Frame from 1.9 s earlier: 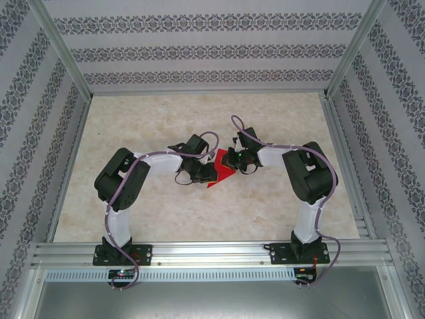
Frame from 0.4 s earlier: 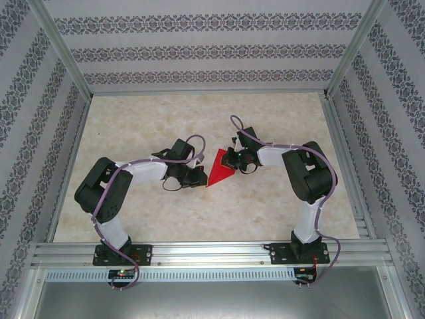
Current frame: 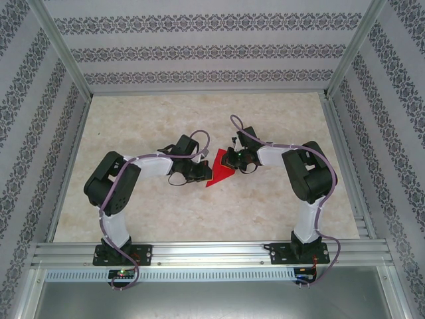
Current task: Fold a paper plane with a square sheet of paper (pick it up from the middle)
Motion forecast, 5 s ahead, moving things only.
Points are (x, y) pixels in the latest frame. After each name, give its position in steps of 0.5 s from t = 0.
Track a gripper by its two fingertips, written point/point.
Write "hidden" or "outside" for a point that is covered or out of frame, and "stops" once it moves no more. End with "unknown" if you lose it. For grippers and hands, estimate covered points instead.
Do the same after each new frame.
robot's right gripper: (222, 165)/(222, 165) (223, 164)/(223, 164) (217, 162)/(217, 162) (213, 173)/(214, 173) (214, 172)/(214, 173) (214, 172)/(214, 172) (214, 173)/(214, 173) (211, 176)/(211, 176) (219, 171)/(219, 171) (231, 158)/(231, 158) (214, 171)/(215, 171)

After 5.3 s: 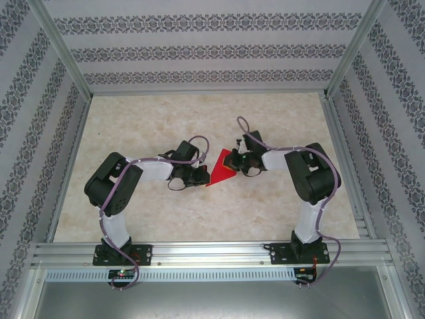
red folded paper: (225, 165) (225, 165) (224, 167) (224, 167) (222, 166) (221, 165) (217, 158) (210, 141) (209, 139) (205, 134) (201, 142)
robot's left gripper: (208, 183)/(208, 183) (208, 183)/(208, 183) (207, 179)/(212, 177) (195, 161)/(206, 158) (189, 163)/(202, 159) (186, 164)/(201, 158) (186, 164)/(201, 155) (200, 153)/(205, 147) (202, 149)/(203, 148) (199, 143)/(199, 143) (185, 146)/(186, 146)
robot's right gripper: (224, 165)/(224, 165) (240, 153)/(240, 153) (239, 146)/(245, 151) (225, 165)/(232, 171) (223, 161)/(228, 166) (215, 160)/(217, 163) (213, 151)/(214, 151) (206, 138)/(206, 139) (204, 136)/(205, 137) (221, 128)/(229, 136) (247, 140)/(262, 149)

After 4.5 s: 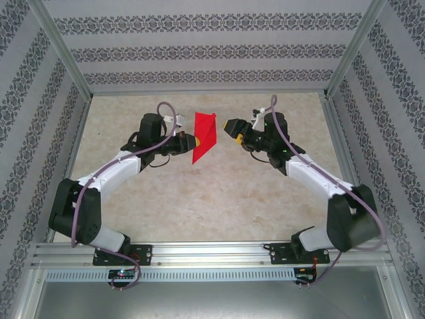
red folded paper: (205, 134) (201, 142) (197, 149) (195, 154) (195, 155) (203, 162) (208, 166) (208, 166) (215, 168) stops
robot's left gripper: (199, 143)/(199, 143) (185, 146)/(186, 146) (193, 157)/(205, 159) (163, 150)/(180, 145) (143, 159)/(163, 149) (142, 157)/(161, 147) (146, 156)/(165, 145) (152, 156)/(170, 145) (155, 155)/(173, 144) (167, 159)/(182, 150) (189, 170)/(202, 162)
robot's right gripper: (222, 128)/(230, 136) (247, 140)/(262, 149) (254, 145)/(270, 155) (208, 149)/(219, 153) (180, 159)/(187, 160) (188, 174)/(195, 174) (213, 170)/(221, 169) (204, 170)/(212, 172) (215, 177)/(223, 179) (215, 168)/(222, 170) (218, 167)/(224, 170)

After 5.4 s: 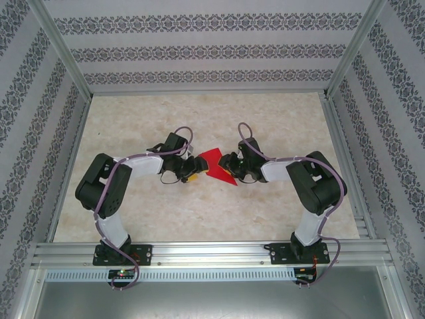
robot's left gripper: (197, 177)/(207, 170) (203, 175)/(211, 169) (205, 174)/(214, 168) (207, 174)/(216, 168) (210, 172)/(217, 167) (212, 171)/(213, 171) (212, 169)/(212, 168) (212, 168)/(212, 168) (211, 169)/(211, 169) (211, 167)/(211, 166) (191, 152)/(200, 145)
robot's right gripper: (219, 165)/(224, 169) (221, 165)/(225, 169) (222, 164)/(225, 168) (222, 164)/(225, 168) (222, 163)/(225, 168) (222, 162)/(228, 169) (222, 162)/(236, 162) (215, 180)/(228, 172) (214, 177)/(222, 170) (216, 172)/(219, 169) (218, 170)/(218, 170)

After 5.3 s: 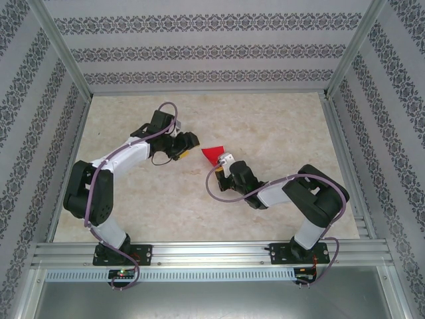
robot's left gripper: (188, 153)/(198, 145) (190, 161)/(199, 155) (201, 163)/(210, 158) (209, 163)/(216, 159) (216, 162)/(219, 160) (219, 162)/(222, 160) stops
robot's right gripper: (217, 171)/(217, 171) (218, 168)/(218, 168) (221, 166)/(221, 166) (222, 165)/(223, 166) (224, 169)/(224, 169) stops

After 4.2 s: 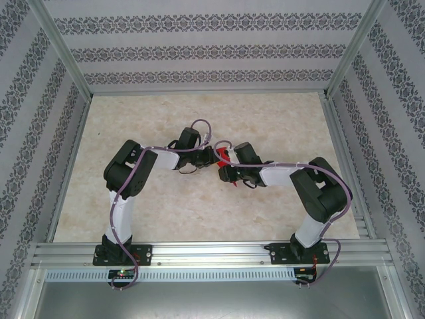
robot's left gripper: (220, 160)/(221, 159) (220, 160)/(221, 159) (220, 160)/(222, 159) (213, 153)/(217, 151) (212, 160)/(216, 158) (215, 164)/(218, 163) (219, 163)/(222, 162) (218, 166)/(221, 165) stops

